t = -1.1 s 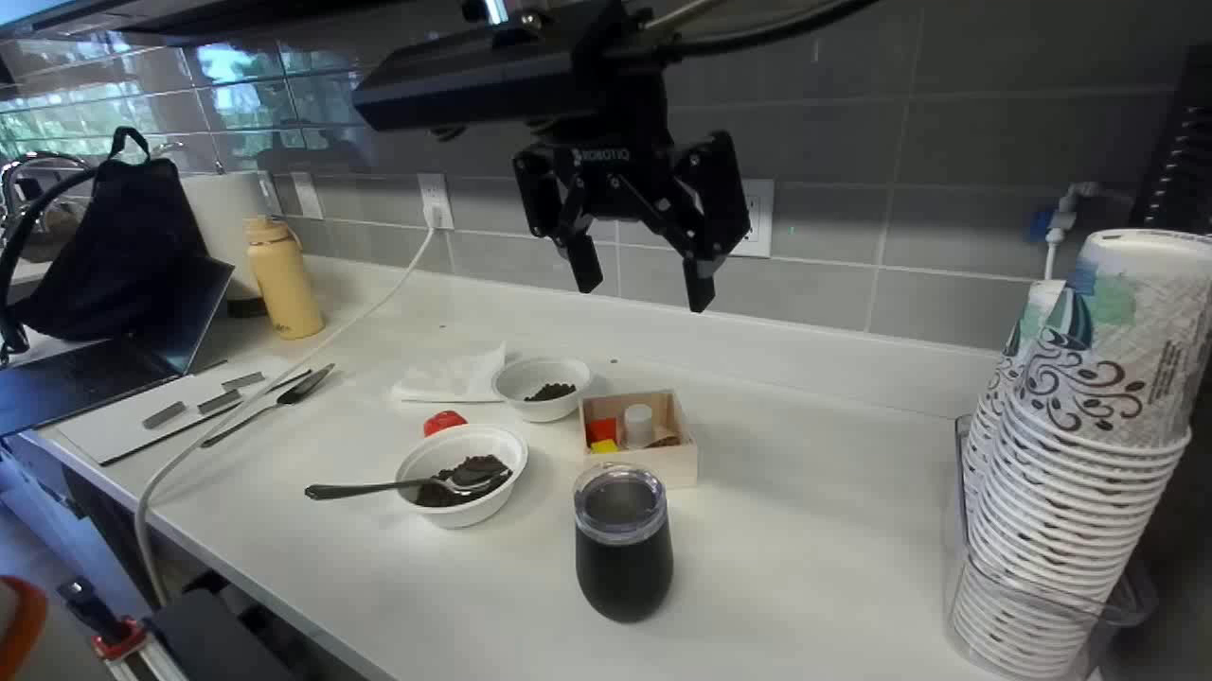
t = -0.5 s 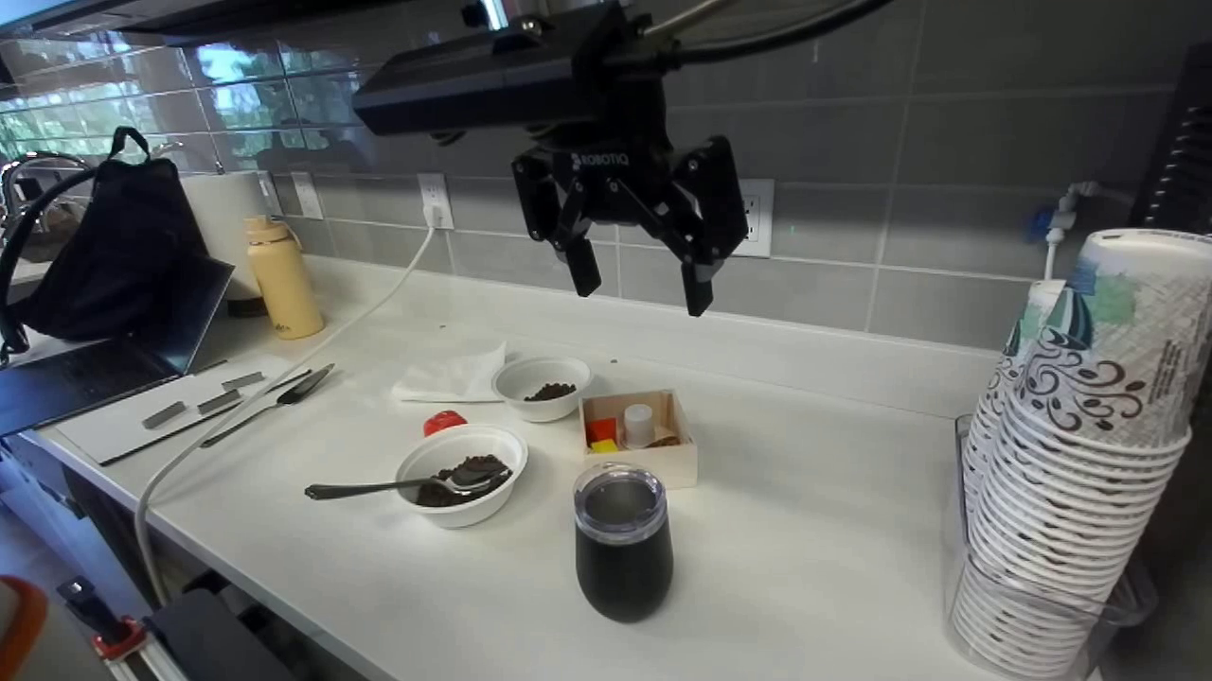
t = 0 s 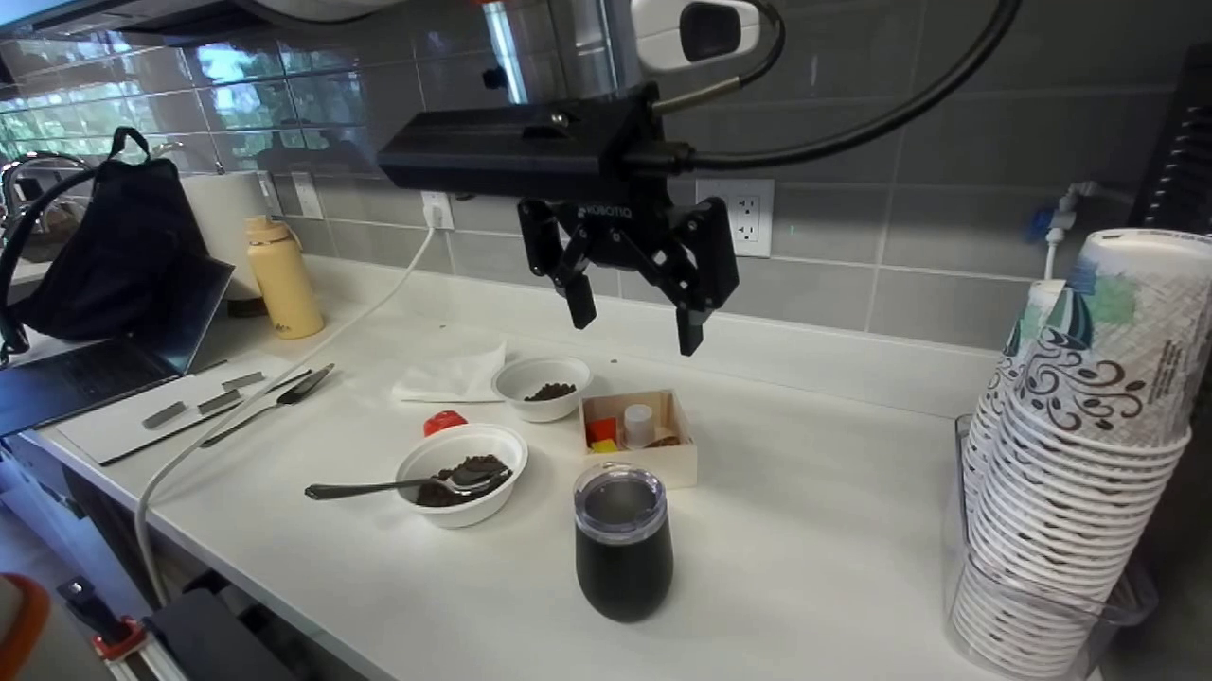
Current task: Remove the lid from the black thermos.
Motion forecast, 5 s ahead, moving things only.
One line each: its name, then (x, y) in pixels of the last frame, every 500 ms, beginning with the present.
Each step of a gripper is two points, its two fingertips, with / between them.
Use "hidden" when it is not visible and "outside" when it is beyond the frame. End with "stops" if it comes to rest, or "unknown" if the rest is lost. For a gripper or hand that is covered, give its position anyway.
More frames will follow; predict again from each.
gripper: (690, 348)/(591, 327) (694, 404)/(599, 371) (700, 449)/(611, 412) (675, 479)/(596, 443) (668, 489)/(591, 454) (678, 503)/(600, 467) (668, 505)/(590, 469) (657, 516)/(579, 477) (656, 518)/(579, 479) (647, 520)/(573, 482) (644, 520)/(575, 485)

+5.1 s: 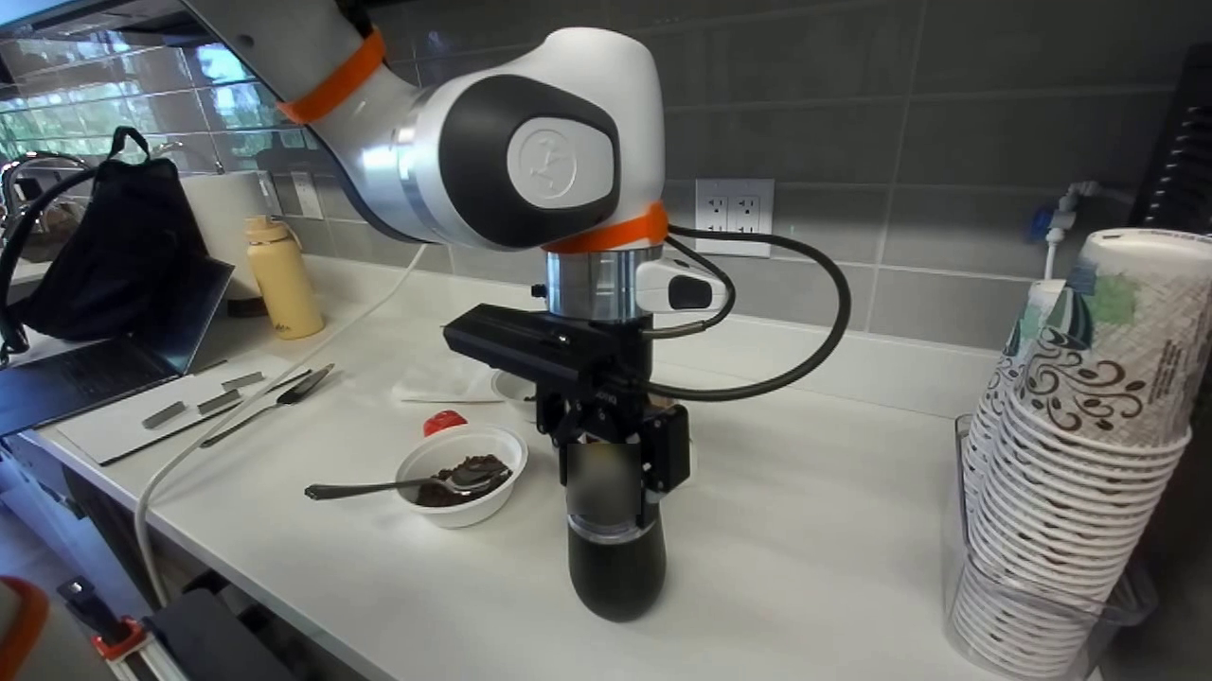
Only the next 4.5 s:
clear plastic lid: (612, 501) (615, 481) (643, 473) (678, 488) (715, 525) (753, 561) (764, 588) stops
gripper: (644, 520)/(575, 485) (650, 504)/(580, 471) (673, 476)/(600, 442) (721, 510)/(647, 451) (772, 528)/(707, 460) (792, 582)/(741, 509) (780, 633)/(735, 555) (777, 613)/(719, 538) (753, 537)/(681, 481) (796, 417)/(714, 375)

